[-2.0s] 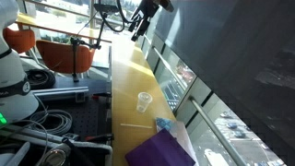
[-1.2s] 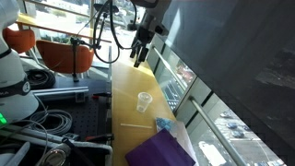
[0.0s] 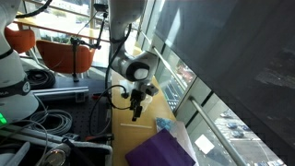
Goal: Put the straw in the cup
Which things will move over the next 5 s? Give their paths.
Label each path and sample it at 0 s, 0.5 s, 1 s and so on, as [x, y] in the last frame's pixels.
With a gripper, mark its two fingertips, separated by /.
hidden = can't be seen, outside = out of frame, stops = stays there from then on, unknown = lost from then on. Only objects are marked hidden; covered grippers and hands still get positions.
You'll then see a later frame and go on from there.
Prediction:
white straw: [136, 126] [136, 126] [136, 126] [136, 126] [136, 126] [136, 126] [132, 120] [126, 106] [128, 87] [141, 74] [144, 74]
gripper: [134, 120]/[132, 110] [138, 123]/[135, 113] [139, 125]/[136, 114] [138, 131]/[136, 119] [139, 132]/[137, 124] [138, 127]/[138, 126] [136, 124]/[136, 124] [131, 110]/[131, 110] [123, 91]/[123, 91] [143, 76]/[143, 76] [140, 74]/[140, 74]

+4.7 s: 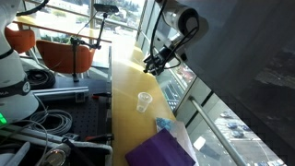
white straw: [145, 71] [144, 76] [144, 80] [145, 84] [145, 87] [146, 89] [144, 91] [143, 93] [141, 98] stops
gripper: [144, 73]/[144, 73] [139, 77]/[139, 77] [139, 84]/[139, 84] [138, 85]/[138, 85] [138, 89]/[138, 89] [139, 89]/[139, 89] [138, 91]/[138, 91] [138, 93]/[138, 93] [140, 89]/[143, 85] [144, 76]/[147, 67] [146, 57]/[145, 49]

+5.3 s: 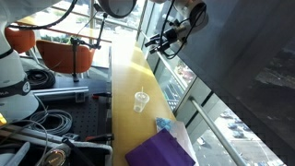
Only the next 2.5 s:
gripper: [150, 52]/[145, 46] [151, 56]/[145, 50] [144, 63]/[142, 54] [126, 70]/[124, 65] [114, 69]/[111, 68] [126, 69]/[118, 71]

